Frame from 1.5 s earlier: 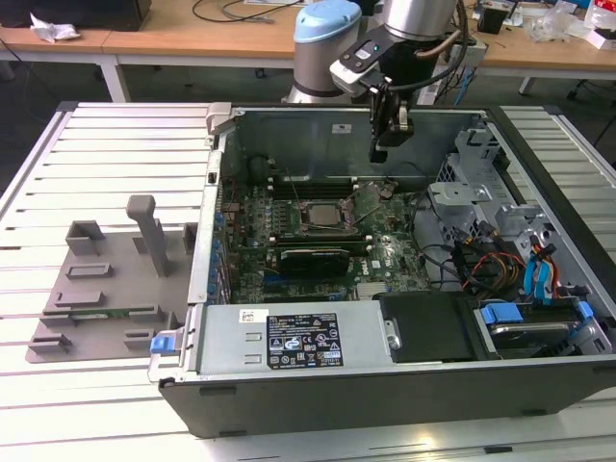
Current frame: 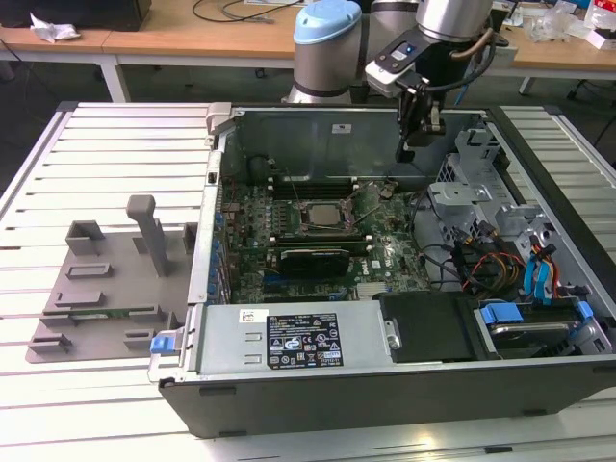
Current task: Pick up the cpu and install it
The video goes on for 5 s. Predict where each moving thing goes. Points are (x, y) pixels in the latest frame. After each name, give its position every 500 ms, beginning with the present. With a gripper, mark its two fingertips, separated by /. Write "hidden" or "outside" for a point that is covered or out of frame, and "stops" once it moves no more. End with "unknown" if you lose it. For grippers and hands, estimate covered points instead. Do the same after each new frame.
gripper: (400, 167)/(400, 167) (405, 170)/(405, 170) (402, 177)/(402, 177) (401, 183)/(400, 183) (399, 188)/(399, 188) (398, 192)/(398, 192) (397, 194)/(397, 194) (390, 195)/(390, 194) (386, 195)/(386, 195) (384, 196)/(384, 195) (381, 196)/(381, 196)

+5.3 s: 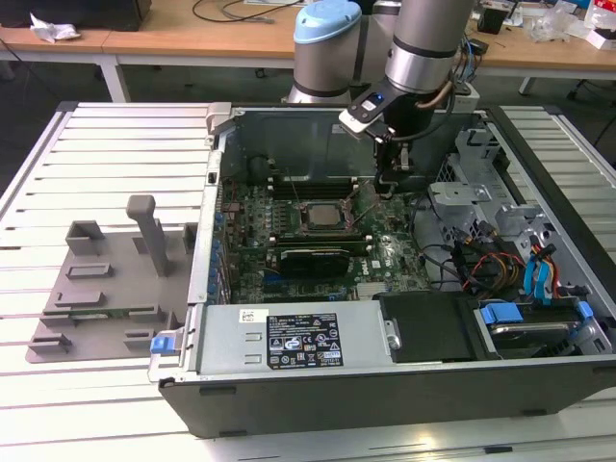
metal CPU socket load plate: (362, 201) (359, 201) (356, 200) (353, 199) (348, 199) (333, 207) (326, 214) stops
gripper: (378, 196)/(378, 196) (374, 197)/(374, 196) (370, 197)/(370, 197) (366, 197)/(366, 197) (362, 198)/(362, 198) (356, 199)/(356, 199) (350, 199)/(350, 199) (341, 201)/(341, 201) (335, 203)/(334, 203) (327, 207)/(327, 206) (326, 209)/(326, 209)

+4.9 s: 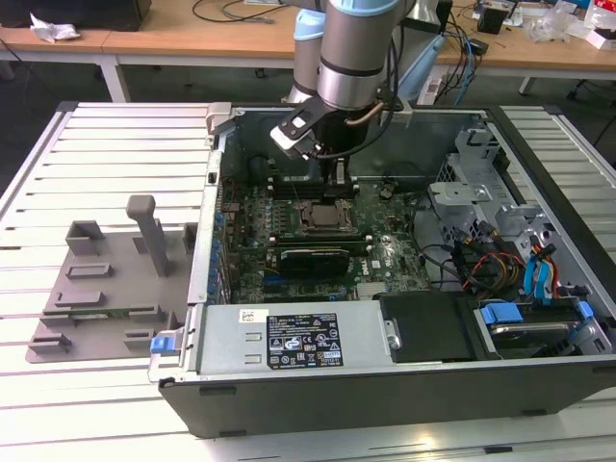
gripper: (326, 209)/(326, 208) (325, 210)/(325, 210) (324, 212)/(324, 212) (315, 216)/(315, 216) (313, 219)/(313, 218) (319, 217)/(319, 217) (325, 217)/(325, 217) (331, 215)/(331, 215) (333, 214)/(333, 213) stops

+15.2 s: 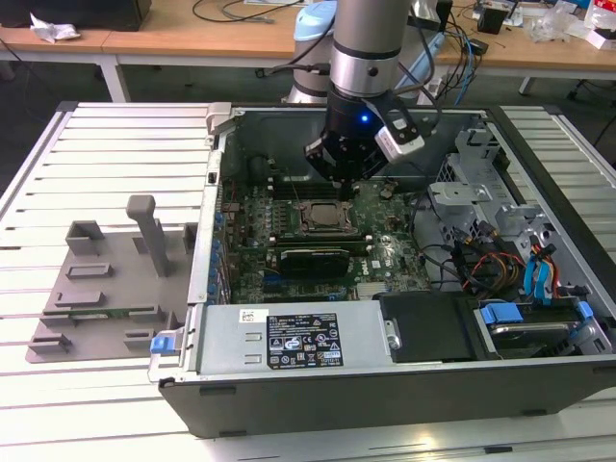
gripper: (342, 204)/(342, 204) (342, 204)/(342, 204) (342, 204)/(342, 204) (334, 203)/(334, 203) (320, 202)/(319, 203) (302, 202)/(301, 203) (288, 197)/(288, 197) (283, 192)/(282, 192) (280, 185)/(280, 185) (286, 184)/(286, 184) (291, 184)/(291, 184)

